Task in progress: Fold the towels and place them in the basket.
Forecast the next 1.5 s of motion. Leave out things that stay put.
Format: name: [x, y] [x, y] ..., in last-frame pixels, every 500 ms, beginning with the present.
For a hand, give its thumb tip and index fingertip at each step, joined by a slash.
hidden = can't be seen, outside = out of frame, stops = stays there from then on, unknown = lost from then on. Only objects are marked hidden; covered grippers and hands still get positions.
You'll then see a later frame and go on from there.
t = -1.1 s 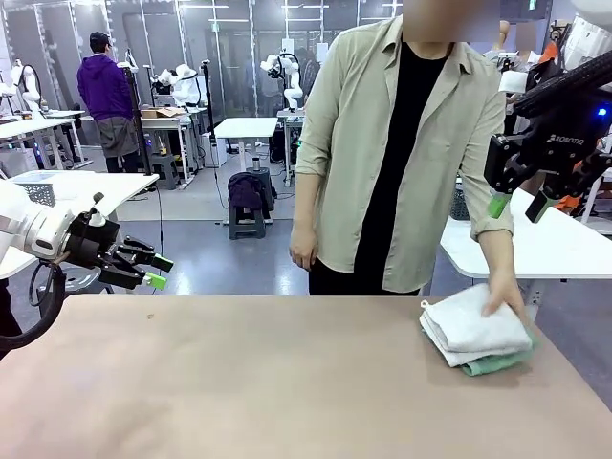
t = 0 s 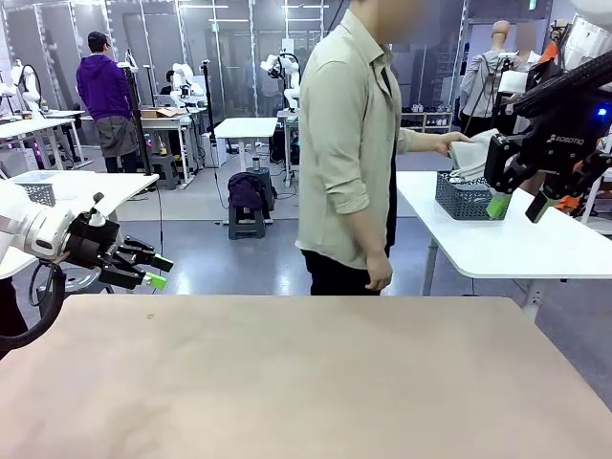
white towel: [476, 157] [472, 190] stops
hand on the left: [367, 287]/[379, 290] [379, 268]/[389, 272] [402, 263]/[411, 267] [409, 261]/[417, 263]
hand on the right: [473, 142]/[465, 153] [467, 179]/[474, 176] [471, 162]/[476, 155] [424, 171]/[427, 169]

